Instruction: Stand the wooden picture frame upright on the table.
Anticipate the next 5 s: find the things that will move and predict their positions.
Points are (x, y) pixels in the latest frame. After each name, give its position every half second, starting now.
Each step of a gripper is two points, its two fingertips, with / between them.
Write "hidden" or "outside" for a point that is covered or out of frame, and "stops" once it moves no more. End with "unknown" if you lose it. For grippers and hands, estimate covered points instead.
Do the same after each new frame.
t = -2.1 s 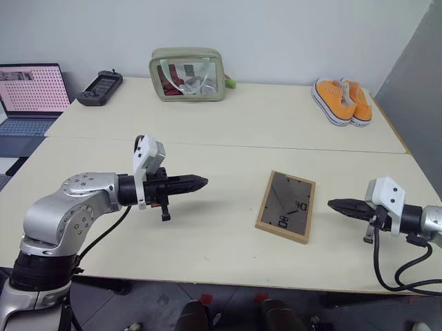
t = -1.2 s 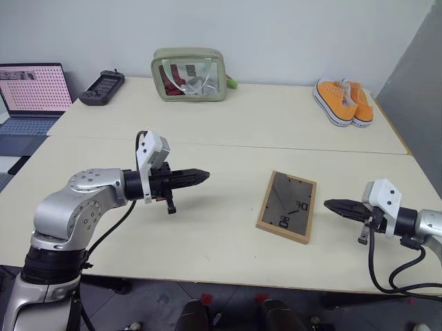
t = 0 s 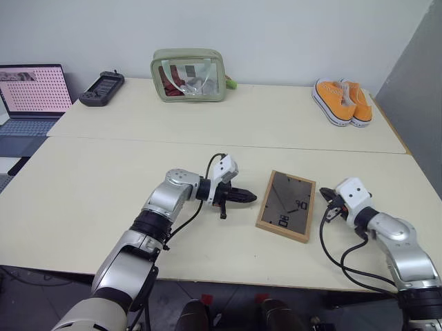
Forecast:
wooden picture frame: (286, 206) (282, 205) (282, 205) (282, 205) (280, 205) (272, 202) (260, 198) (257, 197) (261, 195) (254, 169) (246, 137)
left gripper: (257, 198)/(256, 199) (255, 201)/(253, 203) (244, 192)/(241, 194) (241, 209)/(236, 212) (250, 207)/(244, 210) (256, 204)/(249, 208) (256, 201)/(249, 205) (258, 201)/(250, 205) (256, 199)/(251, 202) (248, 177)/(242, 178) (239, 152)/(233, 150)
right gripper: (319, 190)/(321, 188) (303, 189)/(305, 187) (310, 195)/(312, 193) (307, 206)/(309, 204) (304, 206)/(306, 204) (295, 205)/(297, 203) (283, 200)/(285, 199) (280, 201)/(282, 199) (284, 201)/(286, 199) (281, 173)/(288, 166) (277, 138)/(292, 126)

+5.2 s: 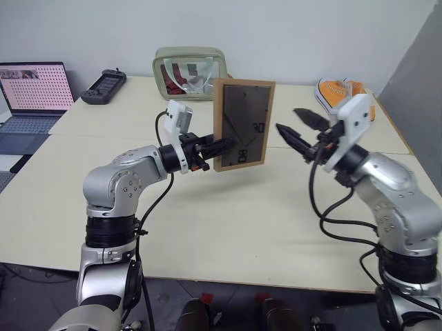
wooden picture frame: (242, 125) (252, 132) (257, 131) (260, 128) (262, 126) (264, 124) (264, 122) (263, 119) (265, 118) (251, 146) (248, 165)
left gripper: (235, 141)/(229, 139) (242, 149)/(234, 143) (247, 149)/(239, 144) (250, 146)/(242, 142) (252, 143)/(245, 139) (253, 141)/(247, 137) (254, 139)/(247, 135) (254, 136)/(247, 132) (255, 136)/(248, 132) (243, 159)/(238, 158) (240, 174)/(236, 176)
right gripper: (276, 124)/(293, 110) (252, 114)/(268, 99) (244, 112)/(263, 101) (247, 115)/(266, 106) (252, 120)/(270, 110) (255, 123)/(274, 113) (258, 126)/(277, 117) (262, 130)/(280, 120) (282, 148)/(297, 135) (309, 156)/(320, 139) (299, 157)/(306, 141)

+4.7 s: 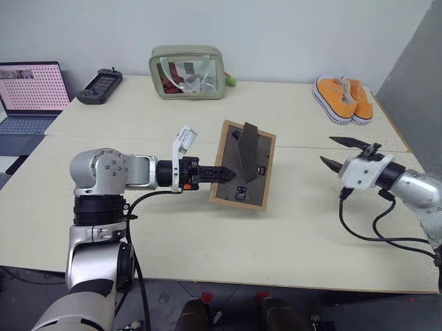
wooden picture frame: (243, 165) (251, 165) (252, 165) (256, 166) (260, 164) (262, 163) (256, 171) (261, 170) (250, 148) (242, 138) (244, 146)
left gripper: (236, 174)/(232, 175) (242, 174)/(238, 176) (244, 174)/(240, 176) (248, 174)/(243, 176) (251, 172)/(246, 174) (252, 172)/(247, 174) (255, 166)/(245, 175) (222, 158)/(213, 165) (202, 179)/(190, 176) (185, 199)/(170, 189) (182, 192)/(167, 181)
right gripper: (320, 156)/(329, 137) (285, 157)/(290, 143) (284, 148)/(290, 131) (279, 149)/(280, 132) (274, 139)/(276, 129) (274, 137)/(275, 128) (268, 144)/(269, 136) (275, 147)/(276, 139) (253, 156)/(259, 149) (236, 170)/(247, 163) (238, 178)/(249, 171)

